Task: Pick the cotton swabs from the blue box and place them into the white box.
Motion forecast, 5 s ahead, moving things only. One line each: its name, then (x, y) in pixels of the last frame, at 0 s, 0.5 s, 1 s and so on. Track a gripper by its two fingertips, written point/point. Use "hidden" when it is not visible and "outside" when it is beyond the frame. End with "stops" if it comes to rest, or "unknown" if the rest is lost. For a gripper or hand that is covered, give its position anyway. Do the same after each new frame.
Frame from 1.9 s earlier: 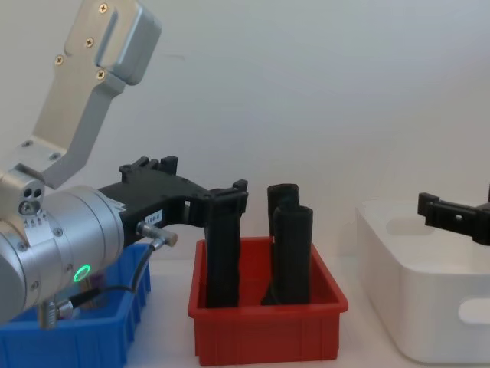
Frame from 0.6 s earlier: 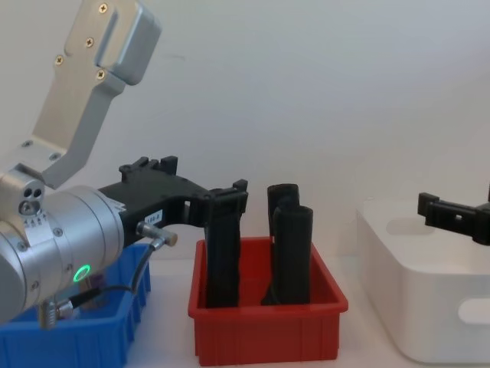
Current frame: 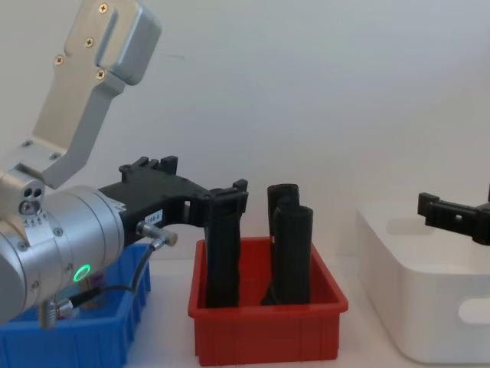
cotton swab jar with light blue lid: (58, 308) (58, 308) (58, 308) (58, 308) (58, 308) (58, 308) (61, 307) (66, 305) (76, 281) (96, 238) (131, 197)
left gripper: (171, 163)/(241, 187) (161, 161)/(229, 182) (117, 191)/(183, 206) (72, 221)/(136, 232) (39, 246)/(103, 255) (28, 267)/(90, 276) (34, 277)/(86, 285) (45, 279)/(85, 286) (56, 251)/(93, 258) (77, 205)/(113, 212) (115, 163)/(148, 169)

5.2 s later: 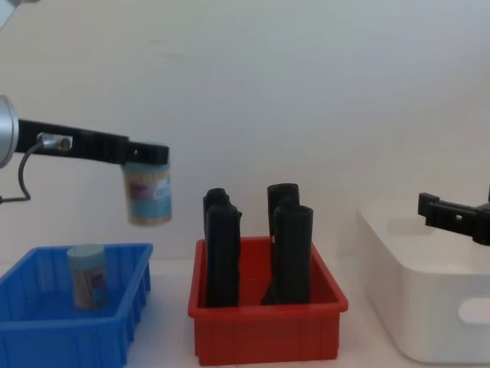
cotton swab jar with light blue lid: (147, 184) (199, 165) (225, 154) (233, 150) stops
left gripper: (132, 149)/(165, 156) (190, 127)/(214, 130) (219, 114)/(240, 117) (229, 109)/(249, 112) (231, 107)/(252, 110) (232, 107)/(253, 110) (232, 107)/(253, 110) (232, 107)/(253, 110) (232, 107)/(253, 110) (232, 107)/(253, 110) (226, 105)/(254, 110)
right gripper: (423, 203)/(488, 192) (423, 203)/(488, 192) (415, 203)/(483, 191) (379, 201)/(444, 184) (327, 190)/(385, 169) (279, 173)/(332, 149) (269, 173)/(320, 149) (256, 183)/(306, 158) (238, 180)/(284, 159) (225, 176)/(266, 159) (218, 173)/(248, 159)

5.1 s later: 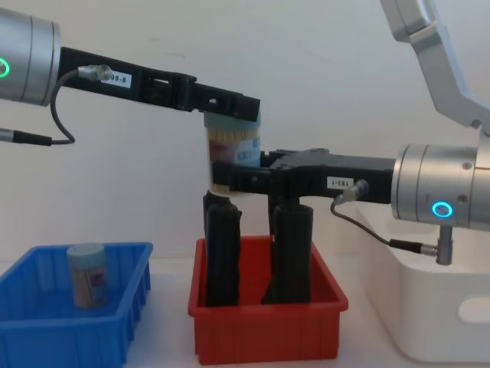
cotton swab jar with light blue lid: (234, 148) (243, 146) (296, 145) (367, 143) (431, 161) (465, 189) (475, 264) hidden hidden hidden hidden
left gripper: (225, 105)/(255, 110) (211, 101)/(258, 110) (211, 101)/(258, 110) (211, 101)/(258, 110) (211, 101)/(258, 110) (211, 101)/(258, 110) (211, 101)/(258, 110) (211, 101)/(258, 110) (211, 101)/(258, 110) (211, 101)/(258, 110) (209, 111)/(258, 121)
right gripper: (217, 173)/(245, 159) (226, 171)/(254, 159) (277, 169)/(308, 157) (346, 166)/(381, 156) (409, 182)/(446, 174) (444, 208)/(481, 202) (445, 219)/(488, 214) (443, 205)/(488, 199) (453, 167)/(488, 158) (464, 134)/(488, 125) (461, 137)/(488, 127)

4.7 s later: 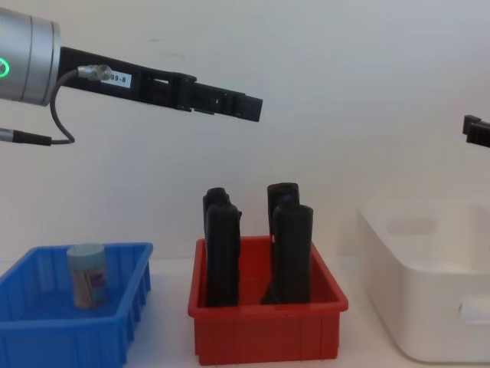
left gripper: (211, 101)/(258, 110) (208, 117)/(258, 129) (201, 137)/(257, 157) (191, 149)/(252, 172) (180, 159)/(247, 183) (176, 162)/(244, 186) (173, 162)/(243, 187) stops
right gripper: (468, 125)/(488, 116) (456, 145)/(488, 135) (432, 188)/(488, 176) (426, 199)/(488, 188) (424, 202)/(488, 191) (423, 203)/(488, 192) (423, 203)/(488, 192) (423, 203)/(488, 192) (423, 203)/(488, 192) (421, 204)/(488, 192) (392, 209)/(455, 195)

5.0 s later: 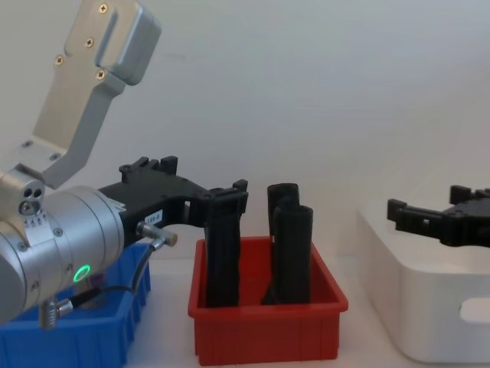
black roll of garbage bags: (291, 261) (291, 261) (291, 261) (291, 261) (290, 260) (289, 251) (311, 207) (333, 164) (389, 164) (425, 192) (421, 243)
right gripper: (392, 209)/(455, 195) (339, 212)/(392, 195) (306, 216)/(357, 199) (275, 221)/(324, 204) (262, 228)/(302, 213) (265, 219)/(299, 207) (289, 169)/(323, 159) (312, 120)/(347, 111) (368, 118)/(404, 110) (407, 131)/(447, 124) (409, 150)/(456, 142)

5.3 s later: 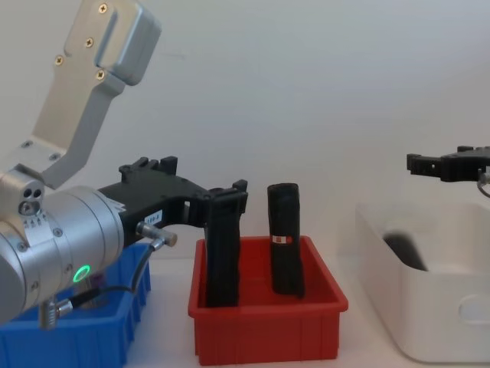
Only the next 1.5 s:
black roll of garbage bags: (418, 274) (455, 282) (465, 285) (465, 285)

